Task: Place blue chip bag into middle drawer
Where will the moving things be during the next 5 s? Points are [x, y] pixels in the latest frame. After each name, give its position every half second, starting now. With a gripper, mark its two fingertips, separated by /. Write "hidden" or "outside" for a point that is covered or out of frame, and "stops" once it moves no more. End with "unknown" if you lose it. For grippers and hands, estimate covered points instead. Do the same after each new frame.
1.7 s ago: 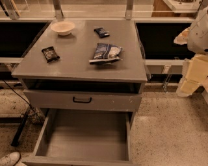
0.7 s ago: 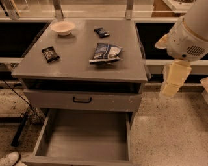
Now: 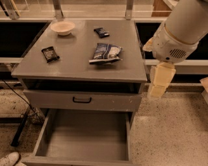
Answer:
robot gripper with yellow fingers: [154, 98]/[152, 91] [145, 88]/[143, 80] [136, 80]/[135, 71] [127, 72]/[127, 62] [117, 64]/[117, 54] [110, 60]/[111, 50] [109, 60]/[109, 50] [107, 60]/[108, 49] [105, 60]/[107, 48] [108, 62]/[109, 49] [111, 65]/[111, 50]

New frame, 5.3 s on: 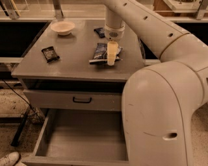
blue chip bag: [106, 54] [107, 53] [107, 52] [107, 51] [108, 50] [113, 44] [118, 39] [131, 45] [144, 60] [142, 59] [139, 59]
robot gripper with yellow fingers: [111, 65]/[111, 50] [111, 62]/[111, 50] [111, 60]/[111, 51] [111, 58]/[111, 51] [111, 56]/[111, 52] [117, 50]/[117, 46] [123, 45]/[123, 41] [137, 52]/[136, 48] [150, 67]/[149, 62] [148, 67]/[148, 61] [145, 67]/[146, 61]

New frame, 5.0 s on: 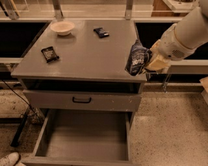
blue chip bag: [139, 59] [140, 72] [136, 82] [129, 90] [125, 95] [122, 101] [115, 111] [114, 115] [114, 119] [114, 123] [113, 124]
robot gripper with yellow fingers: [145, 67]/[146, 61] [147, 80]/[148, 72] [143, 90]/[145, 81] [136, 97]/[138, 88] [132, 102]/[134, 93] [129, 107]/[130, 99] [122, 117]/[122, 110] [121, 121]/[121, 114] [121, 126]/[121, 118] [121, 129]/[121, 121] [120, 130]/[119, 123]

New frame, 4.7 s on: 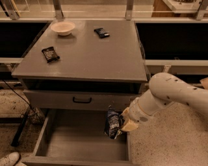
blue chip bag: [114, 123] [113, 124] [112, 126] [113, 129] [113, 134] [112, 135] [111, 137] [111, 139] [111, 139] [109, 140] [107, 141]
robot gripper with yellow fingers: [121, 129]/[121, 122] [119, 130]/[118, 123] [118, 131]/[118, 125] [118, 134]/[118, 128] [119, 139]/[118, 133] [117, 140]/[116, 134] [117, 142]/[116, 136] [116, 143]/[115, 138] [116, 145]/[115, 140] [114, 146]/[113, 141] [111, 147]/[111, 141]

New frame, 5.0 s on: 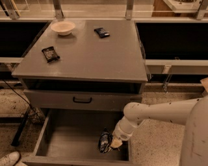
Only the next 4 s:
blue chip bag: [107, 141] [105, 142] [104, 143] [104, 143] [103, 143] [102, 144] [102, 144] [103, 143] [106, 141]
robot gripper with yellow fingers: [111, 147]/[111, 141] [110, 147]/[110, 142] [109, 148]/[109, 143] [108, 148]/[108, 143] [107, 148]/[107, 143] [106, 150]/[106, 144] [106, 151]/[105, 144] [106, 153]/[106, 143] [106, 160]/[106, 138]

